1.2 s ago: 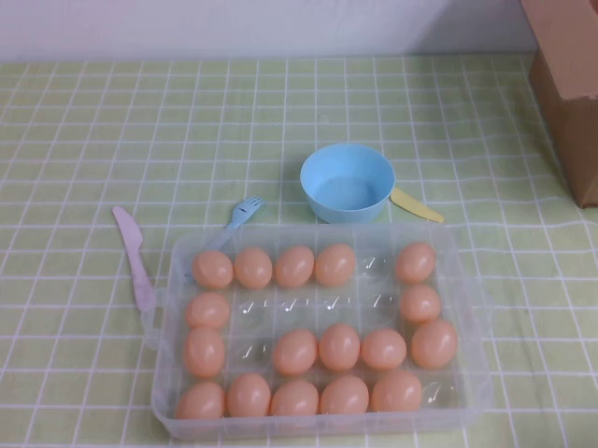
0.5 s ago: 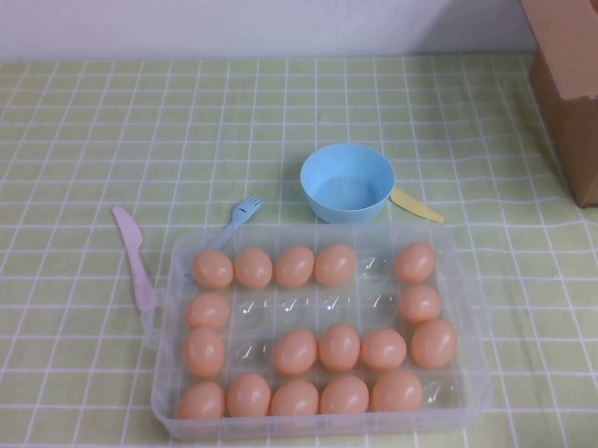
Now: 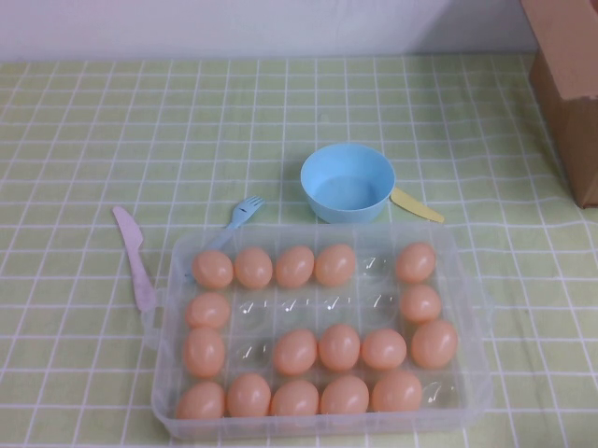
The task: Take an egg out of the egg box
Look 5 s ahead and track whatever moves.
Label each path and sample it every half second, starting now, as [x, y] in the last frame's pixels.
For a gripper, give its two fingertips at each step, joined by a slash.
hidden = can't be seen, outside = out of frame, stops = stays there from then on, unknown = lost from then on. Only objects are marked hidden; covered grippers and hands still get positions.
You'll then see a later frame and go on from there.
light brown egg: [295, 352] [295, 352] [295, 352] [295, 352] [295, 352] hidden hidden hidden [339, 139] [336, 161] [333, 170]
robot's left gripper: outside outside [55, 388]/[55, 388] [139, 291]/[139, 291] [254, 344]/[254, 344] [281, 326]/[314, 355] [289, 339]/[312, 359] [321, 205]/[347, 227] [325, 145]/[350, 160] [325, 151]/[354, 166] [306, 121]/[324, 130]

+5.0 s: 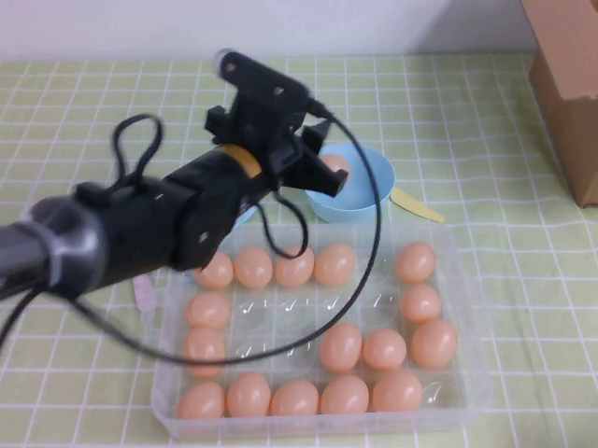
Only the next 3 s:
light brown egg: [333, 170] [337, 200] stops
robot's left gripper: [306, 121]/[324, 130] [196, 125]/[197, 125] [144, 239]/[144, 239] [43, 264]/[44, 264] outside outside [8, 423]/[8, 423]

